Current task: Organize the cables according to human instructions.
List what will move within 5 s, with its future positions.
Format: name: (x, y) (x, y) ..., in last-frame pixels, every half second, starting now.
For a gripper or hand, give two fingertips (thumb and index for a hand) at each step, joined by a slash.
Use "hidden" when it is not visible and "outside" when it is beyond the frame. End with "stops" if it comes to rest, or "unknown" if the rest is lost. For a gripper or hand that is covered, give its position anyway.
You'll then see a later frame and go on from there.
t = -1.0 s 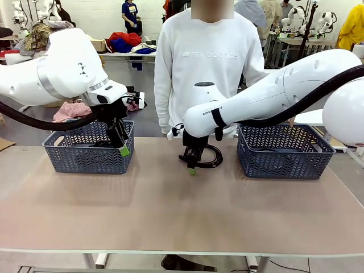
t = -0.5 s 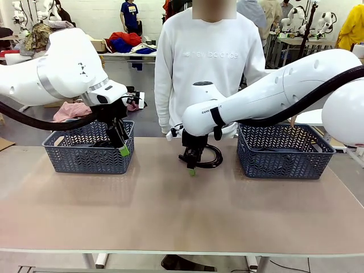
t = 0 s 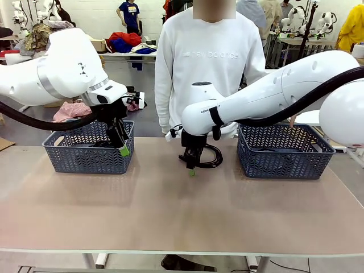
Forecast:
coiled black cable: (203, 156) (203, 156) (201, 157) (198, 157) (199, 151) (209, 137) (231, 124) (253, 121) (268, 124) (273, 126) (273, 142)
hand on the right: (288, 113)/(291, 129) (286, 114)/(288, 129) (286, 113)/(287, 128) (287, 112)/(289, 127) (291, 109)/(293, 123) (296, 106)/(299, 118) outside outside outside outside outside
robot's right gripper: (198, 162)/(192, 174) (197, 166)/(193, 173) (194, 168)/(194, 169) (194, 168)/(193, 169) (194, 163)/(193, 164) (205, 148)/(205, 149) (231, 134)/(231, 136) (257, 131)/(258, 133) (271, 135)/(272, 137) (278, 139)/(278, 140) (277, 137)/(279, 143)

